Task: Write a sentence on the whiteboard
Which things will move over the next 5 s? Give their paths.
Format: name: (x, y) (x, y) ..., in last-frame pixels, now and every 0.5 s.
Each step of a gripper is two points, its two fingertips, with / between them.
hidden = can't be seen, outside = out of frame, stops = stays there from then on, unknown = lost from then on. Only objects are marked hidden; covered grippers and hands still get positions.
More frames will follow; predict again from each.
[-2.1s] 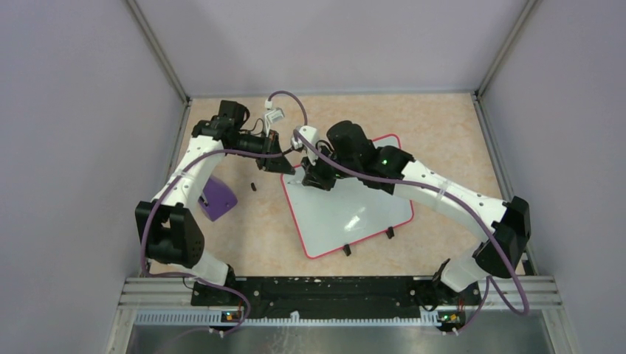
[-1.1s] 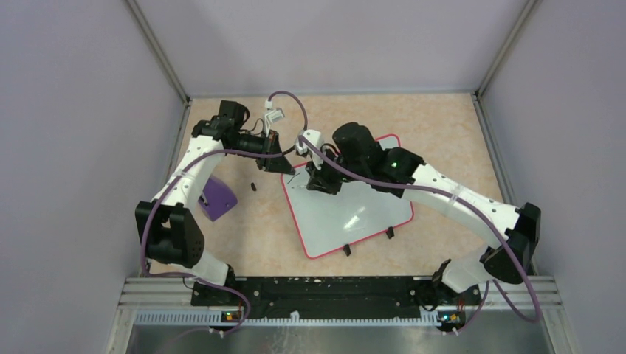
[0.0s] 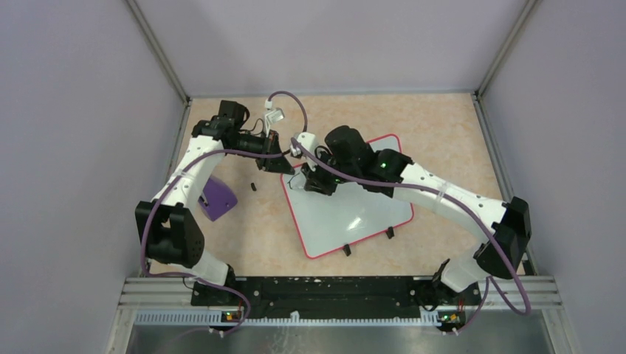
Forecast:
white marker pen: (303, 186) (307, 196) (306, 195) (305, 189) (308, 187) (311, 186) (320, 185) (321, 187) (318, 186) (315, 191) (319, 191)
robot's right gripper: (306, 185)/(307, 185) (311, 202)/(311, 201) (307, 192)/(307, 191) (308, 189)/(309, 188) (314, 186)/(314, 185) (316, 184)/(316, 183) (326, 183)/(326, 182) (325, 187)/(325, 186) (321, 185)/(321, 185) (318, 190)/(318, 190) (322, 193)/(322, 192)

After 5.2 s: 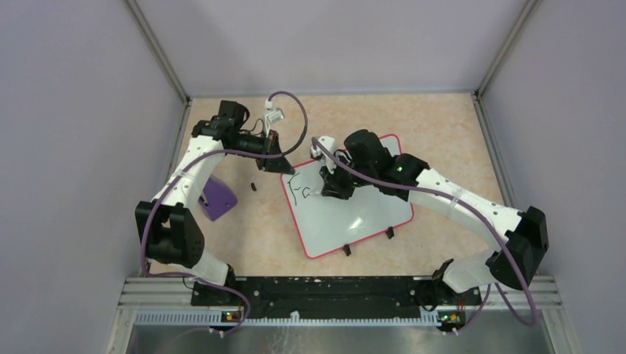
white marker pen: (320, 192) (320, 187) (320, 186) (321, 190) (325, 189) (325, 186) (326, 182) (327, 184) (328, 189) (327, 185) (326, 180)

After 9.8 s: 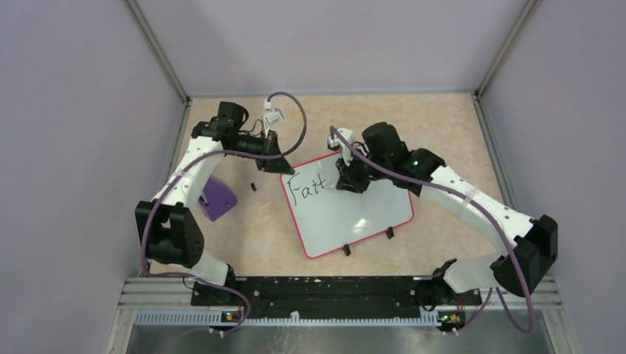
white marker pen: (335, 186) (336, 187) (337, 183) (338, 176) (339, 175) (341, 182) (342, 187) (340, 176) (339, 175) (343, 178) (346, 181)
robot's right gripper: (338, 185)/(338, 184) (340, 186)/(340, 185) (342, 183)/(342, 183) (342, 171)/(343, 171) (343, 169)/(344, 168) (345, 182)/(346, 181) (346, 185)/(346, 184) (343, 175)/(344, 174) (344, 174)/(344, 174) (346, 172)/(346, 172) (351, 181)/(352, 181)

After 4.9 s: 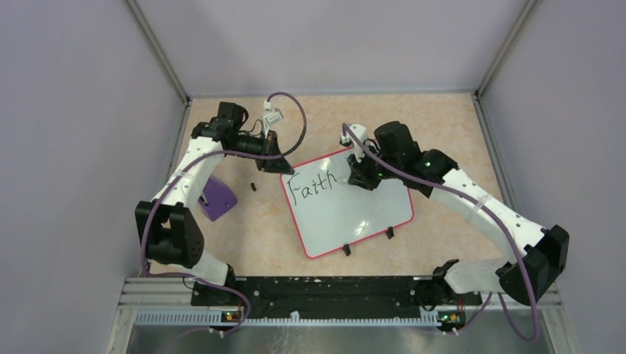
white marker pen: (346, 180) (347, 189) (350, 183) (352, 180) (353, 177) (355, 174) (360, 172) (358, 180) (362, 173) (357, 169) (357, 170)
robot's right gripper: (350, 179)/(351, 178) (351, 187)/(351, 187) (352, 182)/(352, 181) (364, 174)/(365, 173) (358, 176)/(358, 176) (358, 172)/(359, 172) (364, 169)/(364, 169) (362, 181)/(362, 181) (365, 172)/(365, 172) (360, 168)/(361, 168) (360, 170)/(360, 169)

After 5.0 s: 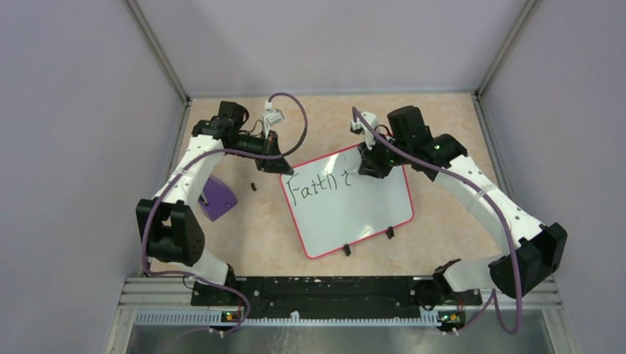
white marker pen: (357, 170) (361, 169) (363, 174) (362, 175) (362, 181) (362, 182) (361, 175) (363, 176) (365, 180) (367, 184) (371, 179)
robot's right gripper: (360, 170)/(360, 169) (363, 168)/(363, 168) (367, 174)/(367, 174) (366, 173)/(366, 173) (365, 177)/(366, 177) (366, 182)/(366, 182) (365, 172)/(365, 172) (367, 170)/(367, 169) (370, 175)/(370, 174) stops

